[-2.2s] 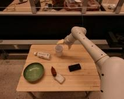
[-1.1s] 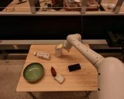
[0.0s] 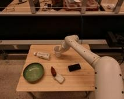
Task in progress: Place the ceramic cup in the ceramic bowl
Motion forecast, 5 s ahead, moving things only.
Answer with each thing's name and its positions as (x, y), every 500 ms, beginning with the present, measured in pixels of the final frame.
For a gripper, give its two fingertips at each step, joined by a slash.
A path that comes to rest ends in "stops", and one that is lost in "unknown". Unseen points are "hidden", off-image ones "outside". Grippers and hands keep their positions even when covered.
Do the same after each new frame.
white ceramic cup: (58, 51) (57, 51) (56, 50) (54, 49) (52, 48) (52, 47) (49, 47) (47, 48) (48, 50) (46, 51) (43, 52)
robot's right gripper: (62, 52)/(57, 50) (61, 52)/(58, 51) (60, 50)/(58, 49) (58, 50)/(55, 50) (57, 50)/(54, 50) (56, 47)/(52, 47) (55, 48)/(51, 48) (53, 50)/(48, 50) (53, 50)/(48, 50) (51, 50)/(46, 51) (50, 52)/(45, 53)

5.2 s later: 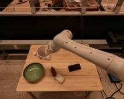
white ceramic cup: (42, 53) (40, 55) (39, 57) (37, 59) (36, 60) (33, 61) (33, 62) (32, 63) (30, 65) (31, 66) (32, 68)
robot's right gripper: (48, 52)/(43, 53) (47, 54)/(42, 55) (46, 57)/(41, 58) (44, 57)/(39, 58) (43, 60)/(37, 61) (41, 61)/(35, 62) (39, 61)/(34, 62) (39, 63)/(33, 64) (37, 64)/(32, 65) (39, 65)/(33, 66) (38, 68)/(33, 69)

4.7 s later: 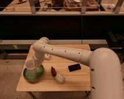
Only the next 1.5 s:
white ceramic cup: (31, 67) (32, 69) (32, 68) (32, 69)
robot's right gripper: (38, 66)/(32, 67) (38, 67)/(33, 68) (38, 66)/(33, 67) (38, 69)/(33, 70)

